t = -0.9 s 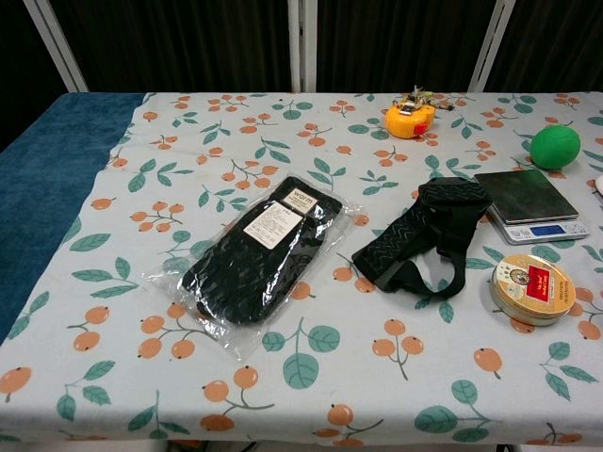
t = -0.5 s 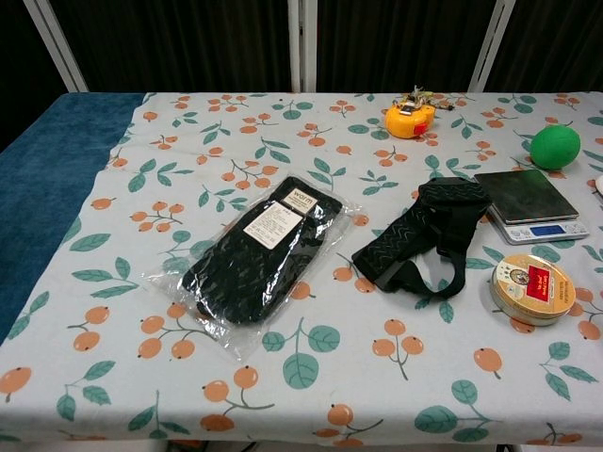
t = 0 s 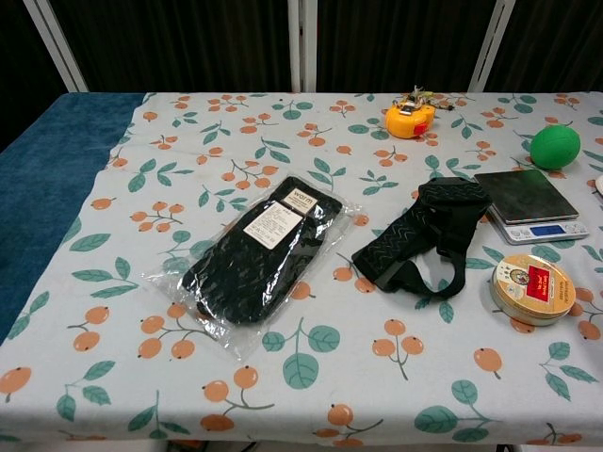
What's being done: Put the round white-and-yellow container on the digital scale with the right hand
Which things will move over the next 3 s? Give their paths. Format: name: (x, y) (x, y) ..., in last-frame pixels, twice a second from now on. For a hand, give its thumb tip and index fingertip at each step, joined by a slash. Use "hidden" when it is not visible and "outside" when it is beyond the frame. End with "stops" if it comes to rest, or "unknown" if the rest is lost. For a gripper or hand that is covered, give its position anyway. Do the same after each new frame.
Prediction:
round white-and-yellow tin: (531, 290) (531, 290) (529, 289) (547, 261) (574, 173) (550, 166) (532, 185)
robot hand: outside (580, 330)/(505, 232) (543, 328)/(480, 254) (544, 300)/(494, 240) (566, 210)/(532, 159) (542, 196)/(510, 153) (534, 214)/(495, 156)

